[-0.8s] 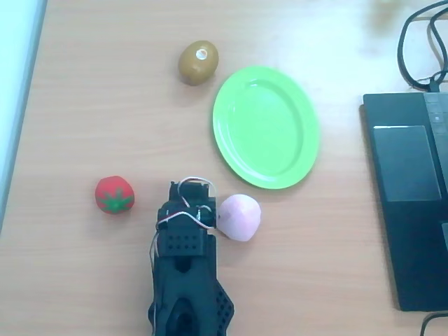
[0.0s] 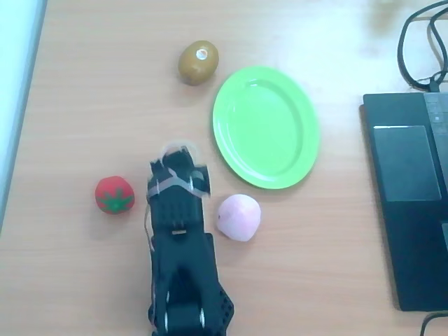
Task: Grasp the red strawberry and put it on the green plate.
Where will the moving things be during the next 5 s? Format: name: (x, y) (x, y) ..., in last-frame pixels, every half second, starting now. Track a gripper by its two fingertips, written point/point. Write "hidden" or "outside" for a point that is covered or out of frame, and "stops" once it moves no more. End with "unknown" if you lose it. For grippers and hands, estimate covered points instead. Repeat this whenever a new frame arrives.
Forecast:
red strawberry: (115, 195) (115, 195) (115, 195) (115, 195) (116, 195) hidden hidden hidden hidden (252, 110) (254, 106)
gripper: (185, 178)/(185, 178) (168, 191)/(119, 193) (158, 191)/(105, 194) (146, 198)/(97, 202) (144, 200)/(97, 200) (143, 199)/(124, 199) (139, 187)/(124, 185) (188, 87)/(185, 71) (237, 105)/(240, 91) (254, 128)/(258, 116) (259, 131)/(270, 101)

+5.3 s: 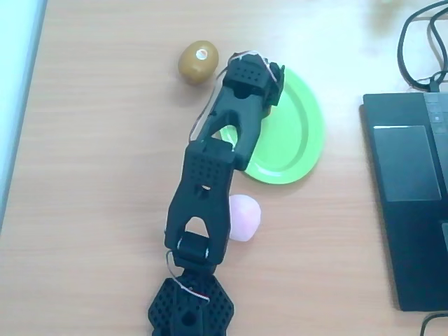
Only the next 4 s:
red strawberry: (255, 104) (262, 87) (267, 83) (268, 87) (269, 86) (270, 86) stops
gripper: (258, 123)/(271, 87) (245, 78)/(250, 49) (190, 69)/(190, 69) (190, 156)/(190, 156) (195, 172)/(195, 171) (194, 203)/(194, 203) (193, 215)/(193, 214) (193, 215)/(194, 213) (190, 215)/(190, 215)

